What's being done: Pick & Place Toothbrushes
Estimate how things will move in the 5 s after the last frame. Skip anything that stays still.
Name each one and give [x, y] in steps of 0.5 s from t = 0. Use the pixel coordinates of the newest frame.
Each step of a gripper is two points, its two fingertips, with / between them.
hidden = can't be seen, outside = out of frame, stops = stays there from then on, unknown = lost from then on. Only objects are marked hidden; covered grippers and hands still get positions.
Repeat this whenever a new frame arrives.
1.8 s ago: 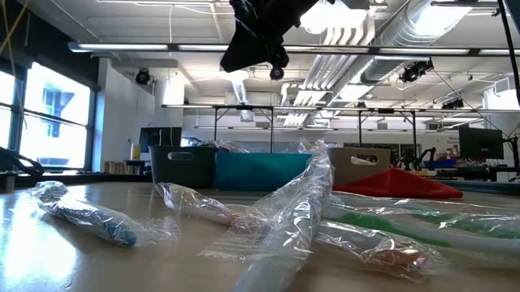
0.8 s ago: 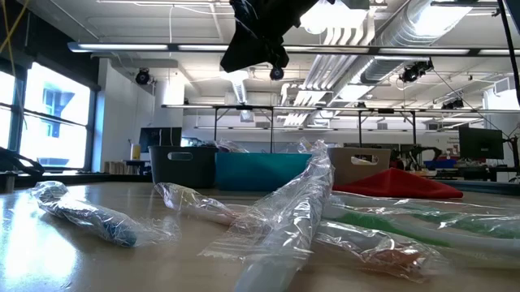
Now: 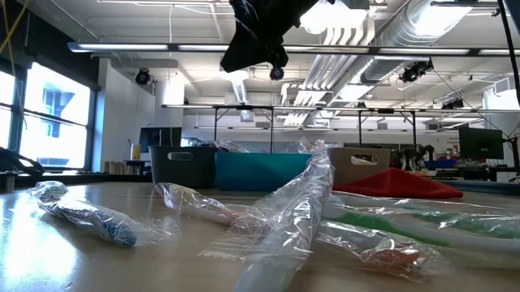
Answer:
wrapped orange toothbrush: hidden hidden hidden [3, 161] [95, 129] [179, 94] [207, 84] [209, 81] [217, 72] [224, 65] [229, 66]
robot's left gripper: outside outside outside outside [114, 130]/[115, 128] [212, 76]/[213, 74] [218, 76]/[219, 74] [209, 78]/[210, 77] [225, 60]/[225, 58] [227, 56]/[227, 54] [234, 50]/[234, 48]
robot's right gripper: [225, 64]/[228, 68] [225, 64]/[228, 68] [239, 39]/[241, 43] [265, 43]/[266, 46] [285, 57]/[286, 60] [277, 46]/[276, 49] [258, 35]/[259, 37] [262, 63]/[265, 66] [243, 54]/[244, 58] [246, 69]/[248, 73] [238, 56]/[246, 70]

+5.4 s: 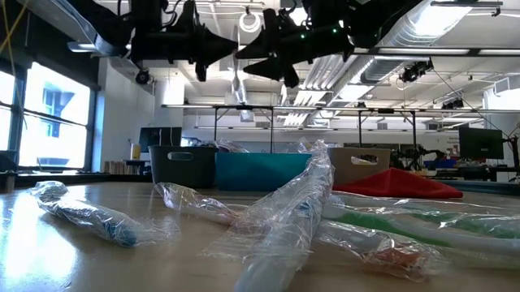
wrapped orange toothbrush: [236, 62] [240, 63] [241, 64] [241, 64] [251, 64] [299, 61] [349, 67] [357, 112] [351, 141] [350, 155] [357, 162]
robot's left gripper: [239, 49]/[239, 48] [244, 51]/[244, 50] [244, 52]/[244, 50] [244, 54]/[244, 52] [240, 60]/[242, 48] [230, 70]/[232, 56] [228, 72]/[232, 60] stops
robot's right gripper: [238, 55]/[245, 68] [237, 52]/[242, 62] [239, 57]/[240, 58] [240, 57]/[240, 58] [245, 65]/[245, 65] [302, 57]/[303, 57] [343, 67]/[344, 67] [353, 121]/[354, 121] [353, 145]/[353, 145] [347, 152]/[352, 154] [343, 121]/[350, 124]

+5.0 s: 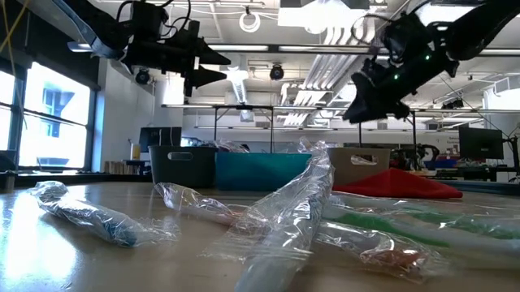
robot's left gripper: [228, 76]/[231, 63] [228, 74]/[231, 61] [220, 62]/[221, 53] [229, 54]/[228, 49] [233, 22]/[233, 18] outside [162, 63]/[162, 63] [160, 84]/[160, 84] [164, 89]/[156, 81] [152, 100]/[144, 94] [134, 118]/[121, 110]
robot's right gripper: [343, 121]/[350, 124] [343, 67]/[347, 76] [335, 37]/[336, 44] [330, 29]/[330, 30] [334, 9]/[334, 10] [331, 17]/[331, 18] [326, 24]/[326, 24] [327, 34]/[327, 35] [327, 33]/[327, 34] [327, 35]/[327, 35] [327, 38]/[327, 38]

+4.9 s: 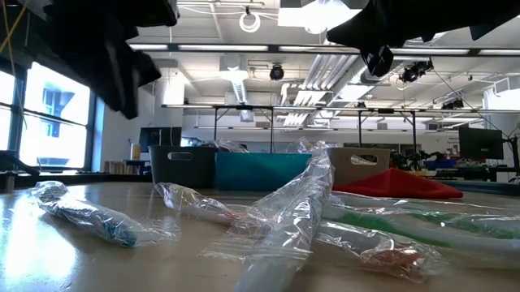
wrapped blue toothbrush: [94, 217] [94, 217] [94, 217] [94, 217] [94, 217] [98, 217] [108, 215] [99, 195] [112, 152] [132, 104] [163, 78]
robot's left gripper: [136, 114]/[125, 106] [121, 132]/[107, 126] [72, 130]/[46, 123] [54, 165]/[24, 164] [73, 160]/[38, 159] [78, 205]/[22, 213] [48, 221]/[23, 225] [19, 214]/[16, 215] [19, 141]/[18, 140] [94, 81]/[94, 81] [149, 83]/[149, 83]
robot's right gripper: [327, 36]/[326, 36] [328, 44]/[328, 44] [328, 46]/[328, 46] [329, 55]/[329, 55] [329, 56]/[329, 56] stops

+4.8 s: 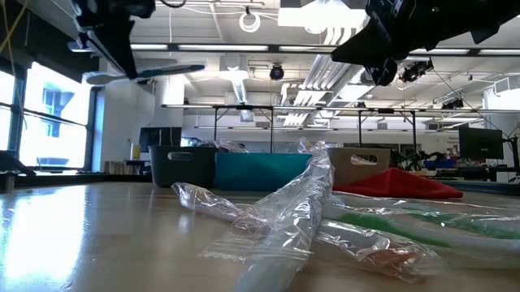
wrapped blue toothbrush: [144, 75] [185, 86] [198, 104] [215, 123] [203, 135] [192, 146] [186, 154] [183, 162] [183, 164] hidden hidden
robot's left gripper: [134, 77]/[134, 77] [183, 88]/[184, 88] [198, 104]/[198, 104] [219, 124]/[219, 124] [207, 136]/[207, 136] [194, 145]/[194, 145] [192, 148]/[192, 148] [191, 159]/[191, 159] [191, 157]/[200, 154] [208, 131]/[216, 126] [207, 107]/[215, 101]
robot's right gripper: [331, 57]/[331, 57] [329, 64]/[329, 65] [330, 67]/[330, 67] [331, 69]/[331, 69] stops

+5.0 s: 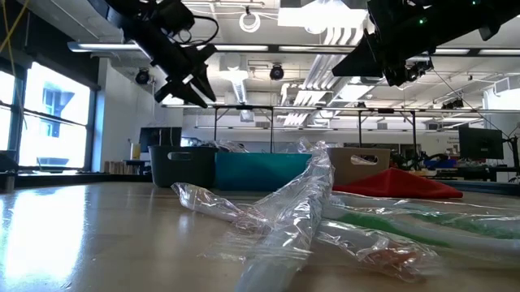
robot's left gripper: [207, 107]/[215, 101] [215, 94]/[217, 92] [222, 88]/[223, 86] [229, 77]/[230, 75] [225, 44]/[227, 41] [218, 2]/outside outside outside [254, 1]/[254, 1] [247, 47]/[247, 47] [281, 39]/[281, 39]
robot's right gripper: [332, 73]/[332, 73] [332, 73]/[332, 73] [332, 72]/[332, 72] [331, 70]/[331, 71] [330, 69]/[330, 69] [333, 33]/[333, 33] outside outside [334, 25]/[334, 26] [333, 36]/[333, 36] [356, 22]/[356, 23]

